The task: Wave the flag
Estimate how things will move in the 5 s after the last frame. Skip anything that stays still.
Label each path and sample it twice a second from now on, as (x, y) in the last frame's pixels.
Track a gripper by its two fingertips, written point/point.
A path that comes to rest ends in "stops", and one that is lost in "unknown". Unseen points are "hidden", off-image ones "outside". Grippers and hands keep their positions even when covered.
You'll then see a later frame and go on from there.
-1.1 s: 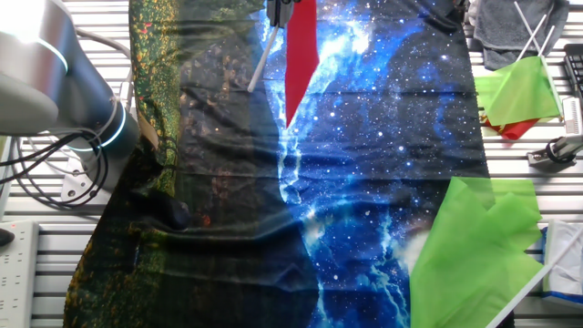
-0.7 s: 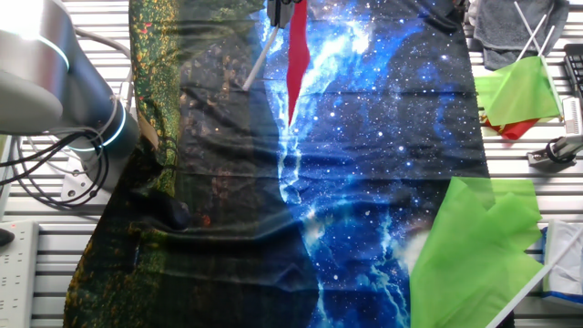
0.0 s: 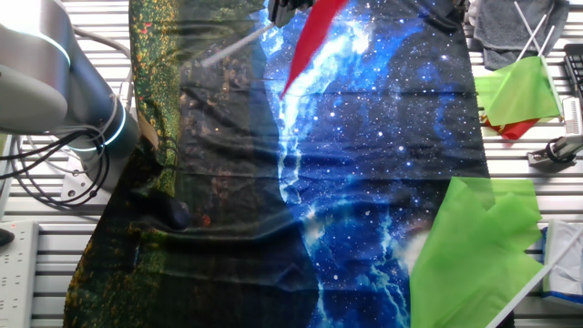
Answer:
red flag on white stick: (304, 38) (334, 60) (363, 81) (374, 91) (372, 94) (370, 97) (372, 109) (373, 113) (370, 123) (368, 131) (367, 139)
gripper: (276, 18)/(277, 19) (276, 15)/(277, 17) (276, 14)/(276, 15) (276, 13)/(276, 14) (275, 23)/(276, 25) (272, 54)/(272, 55) (272, 66)/(272, 67) (281, 70)/(281, 71) (279, 81)/(280, 82) (282, 93)/(282, 94) (284, 108)/(284, 109)

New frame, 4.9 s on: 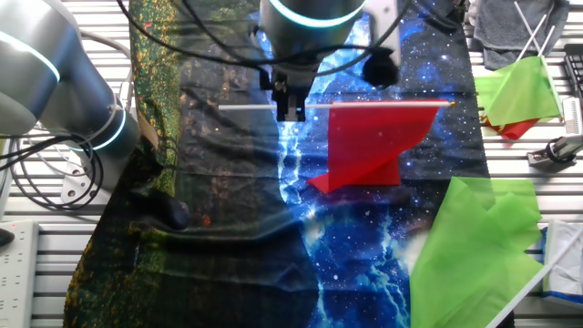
red flag on white stick: (367, 138) (367, 142) (369, 142) (370, 141) (371, 141) (373, 152) (375, 180) stops
gripper: (283, 105)/(283, 106) (284, 110)/(284, 111) (284, 108)/(284, 109) (287, 109)/(287, 110) (285, 108)/(285, 109) (285, 109)/(285, 109) (286, 103)/(287, 116) (284, 99)/(285, 118) (285, 99)/(286, 119) (284, 100)/(285, 118) (285, 104)/(285, 114)

